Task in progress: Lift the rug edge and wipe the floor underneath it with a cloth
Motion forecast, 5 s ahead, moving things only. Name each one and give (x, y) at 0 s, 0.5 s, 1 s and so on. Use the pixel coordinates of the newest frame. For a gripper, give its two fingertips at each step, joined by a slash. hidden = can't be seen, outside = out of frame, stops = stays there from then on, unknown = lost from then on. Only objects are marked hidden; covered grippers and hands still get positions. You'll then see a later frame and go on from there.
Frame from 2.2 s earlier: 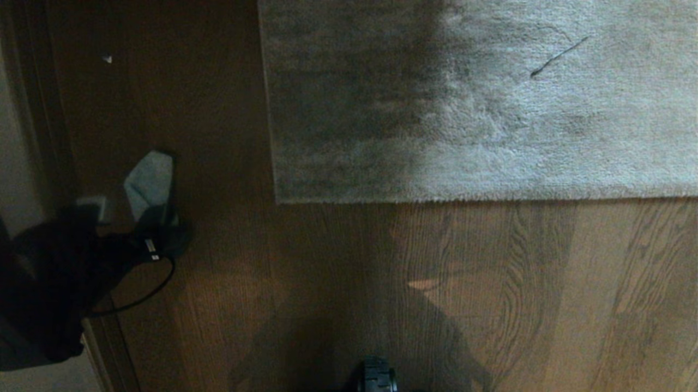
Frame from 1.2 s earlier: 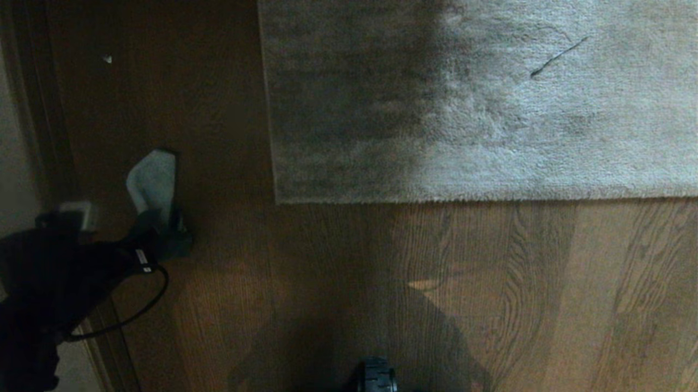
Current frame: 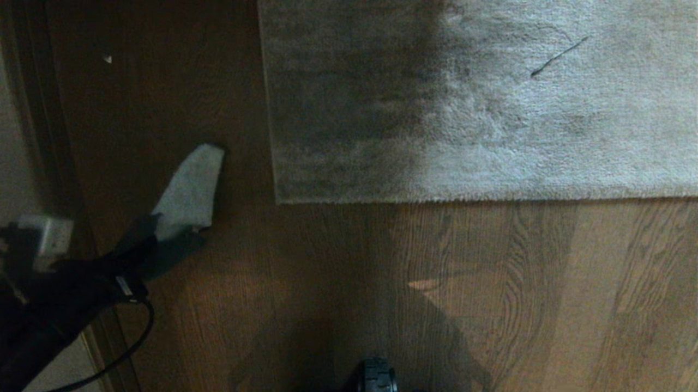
grey-green cloth: (178, 211) (165, 214) (162, 212) (177, 243) (169, 293) (142, 319) (115, 344) (101, 339) (94, 335) stops
robot's left gripper: (149, 242)/(153, 242) (141, 242)/(146, 242) (132, 236)/(137, 236) (159, 267)/(163, 268) (150, 324)/(155, 324) outside outside outside stops

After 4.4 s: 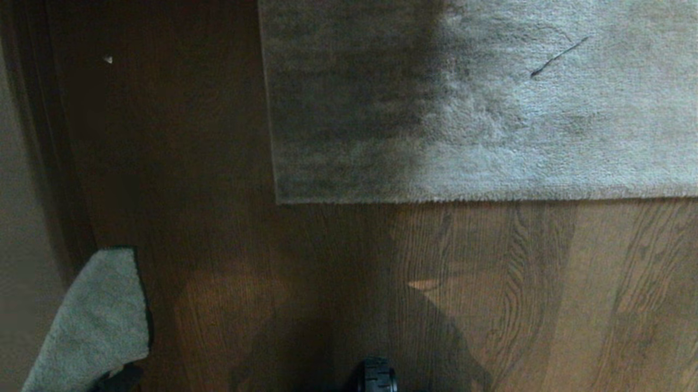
robot's right gripper: outside outside outside outside outside outside outside (642, 284)/(643, 284) (547, 278)/(548, 278) (511, 261)/(512, 261) (503, 256)/(504, 256)

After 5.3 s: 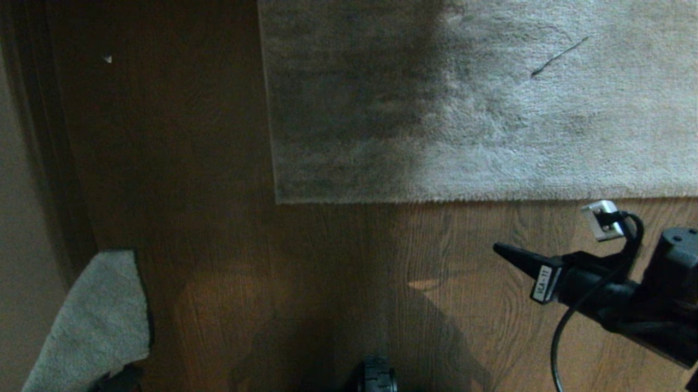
robot's right gripper: (481, 249)/(481, 249) (439, 233)/(455, 232) (415, 240)/(441, 240) (393, 238)/(424, 238) (385, 232)/(418, 233) (376, 219)/(415, 224) (349, 240)/(395, 233) (320, 273)/(372, 258) (339, 292)/(389, 273) (363, 280)/(411, 267) (372, 262)/(420, 252)

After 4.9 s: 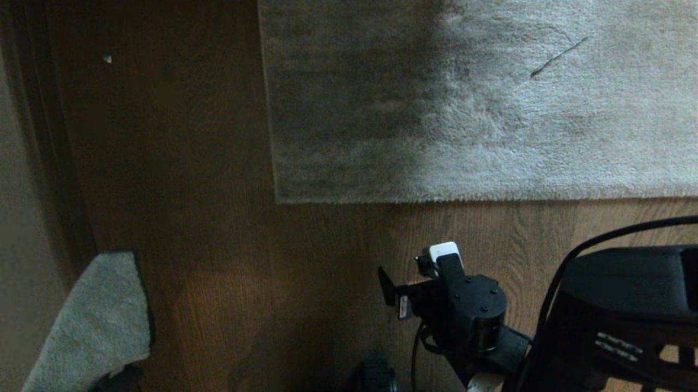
robot's right gripper: (369, 270)/(418, 258) (373, 231)/(421, 228) (368, 213)/(413, 216) (362, 203)/(406, 211) (362, 201)/(402, 213) (360, 191)/(400, 205) (364, 180)/(402, 195) (364, 170)/(402, 186) (350, 150)/(391, 162) (336, 144)/(378, 153) (322, 130)/(366, 140)

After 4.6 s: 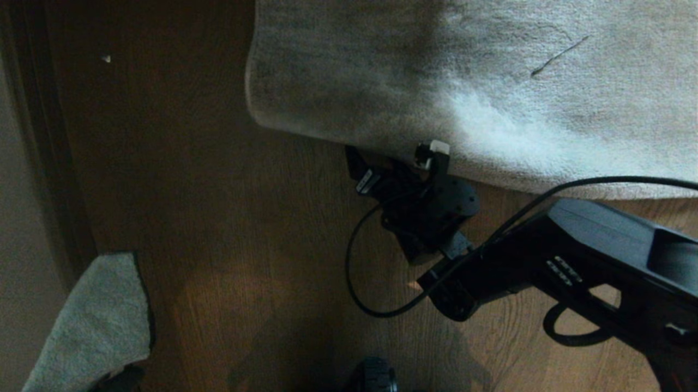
robot's right gripper: (333, 142)/(376, 151) (318, 128)/(363, 137) (296, 138)/(345, 146) (311, 177)/(358, 184) (321, 191)/(366, 199) (330, 219)/(374, 224) (347, 208)/(389, 216) (350, 196)/(391, 206) (356, 185)/(395, 196) (357, 169)/(396, 182) (338, 151)/(382, 155)

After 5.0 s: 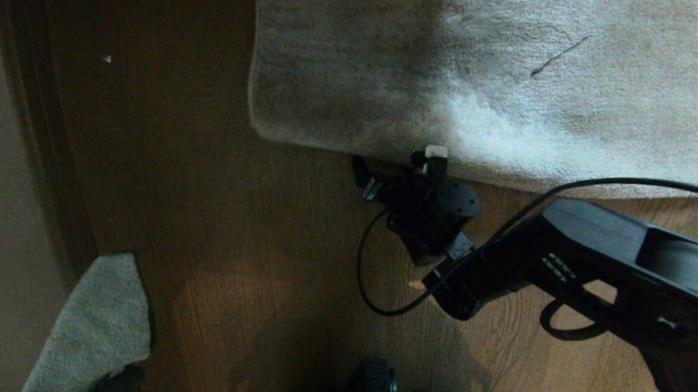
grey rug: (486, 89) (487, 89) (487, 88) (488, 88) (490, 85) (504, 76) (517, 70) (505, 76) (493, 82) stops
robot's right gripper: (338, 151)/(382, 155) (292, 157)/(343, 149) (280, 151)/(335, 143) (307, 151)/(356, 144) (353, 141)/(398, 137) (369, 106)/(417, 105) (356, 73)/(405, 74) (298, 80)/(352, 86) (280, 118)/(335, 118) (300, 100)/(351, 107) (306, 95)/(356, 102)

